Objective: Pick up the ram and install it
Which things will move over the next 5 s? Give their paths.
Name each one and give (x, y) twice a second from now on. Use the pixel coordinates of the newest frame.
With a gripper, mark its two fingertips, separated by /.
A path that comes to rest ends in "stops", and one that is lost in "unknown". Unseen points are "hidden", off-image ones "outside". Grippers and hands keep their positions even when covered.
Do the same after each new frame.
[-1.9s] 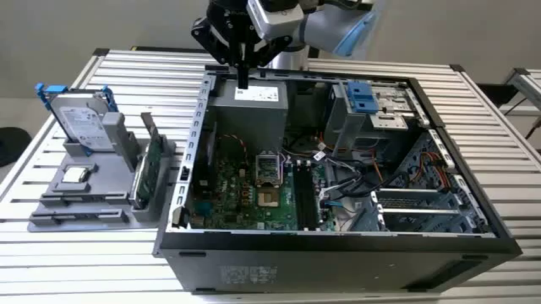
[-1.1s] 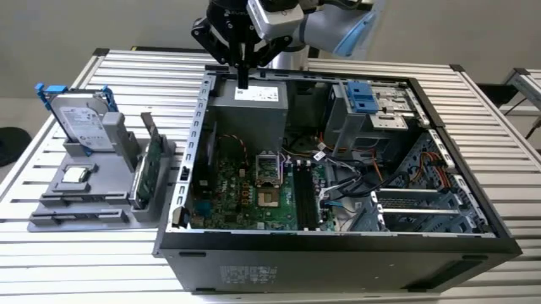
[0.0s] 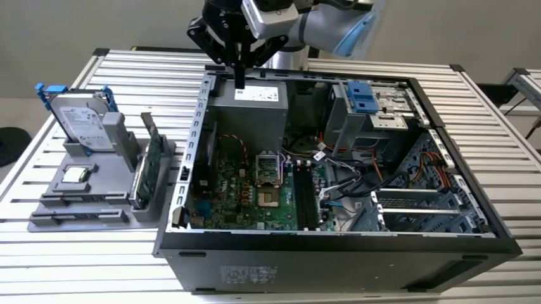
gripper: (239, 85)/(239, 85) (236, 85)/(236, 85) (232, 85)/(232, 85) (229, 85)/(229, 85) (226, 85)/(226, 85) (223, 85)/(223, 85) (221, 85)/(221, 85) (219, 85)/(219, 85) (216, 85)/(216, 85) (214, 85)/(214, 85) (211, 85)/(211, 85)

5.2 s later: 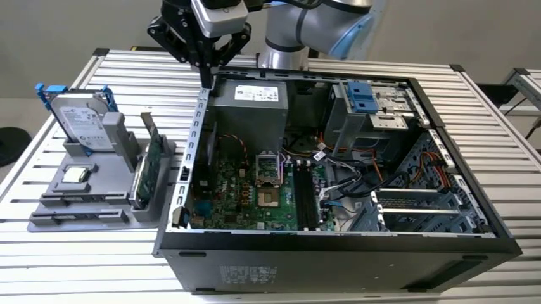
gripper: (208, 85)/(208, 85) (202, 85)/(202, 85) (197, 85)/(197, 85) (190, 85)/(190, 85) (185, 85)/(185, 85) (179, 85)/(179, 85) (174, 85)/(174, 85) (169, 84)/(169, 84) (164, 84)/(164, 84) (159, 84)/(159, 84) (155, 84)/(155, 84)

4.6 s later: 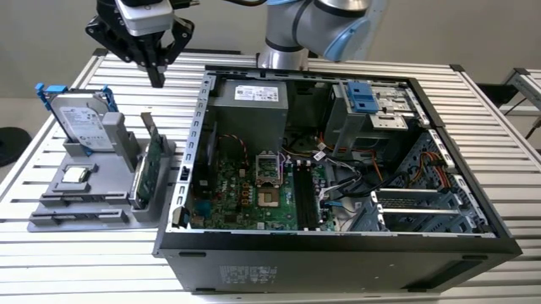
gripper: (158, 84)/(158, 84) (154, 84)/(154, 84) (148, 85)/(148, 85) (142, 85)/(142, 85) (136, 85)/(136, 85) (130, 85)/(130, 85) (124, 85)/(124, 85) (119, 86)/(119, 86) stops

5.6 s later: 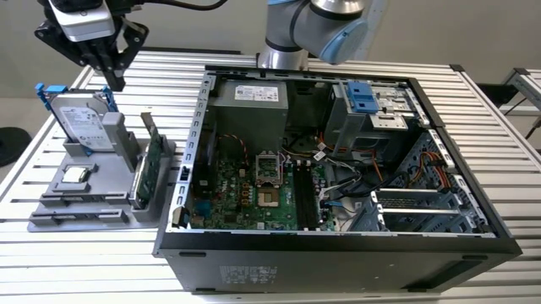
gripper: (118, 88)/(118, 88) (112, 89)/(112, 89) (105, 90)/(105, 90) (99, 90)/(99, 90) (93, 91)/(93, 91) (87, 92)/(87, 92) (82, 94)/(82, 94) (76, 95)/(76, 95) (71, 96)/(71, 96) (66, 98)/(66, 98) (61, 98)/(61, 98)

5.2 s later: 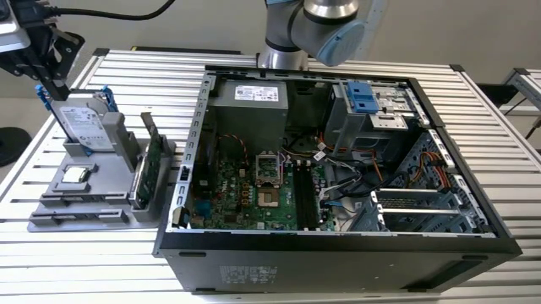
gripper: (61, 98)/(61, 98) (61, 99)/(61, 99) (60, 100)/(60, 100) (60, 102)/(60, 102) (59, 103)/(59, 103) (58, 106)/(58, 106) (57, 109)/(57, 109) (54, 114)/(54, 114) (52, 119)/(52, 119) (50, 123)/(50, 123) (48, 127)/(48, 127)

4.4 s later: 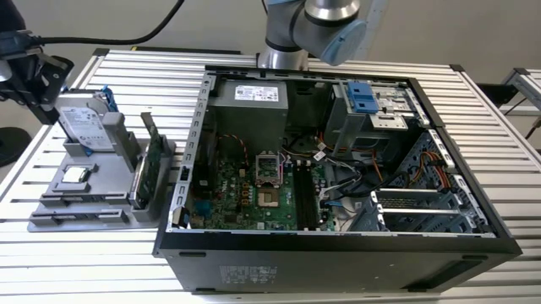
gripper: (50, 122)/(50, 122) (48, 126)/(48, 126) (46, 130)/(46, 130) (44, 135)/(44, 135) (42, 139)/(42, 139) (41, 142)/(41, 142) (40, 144)/(40, 144) (39, 146)/(39, 146) (36, 147)/(36, 147) stops

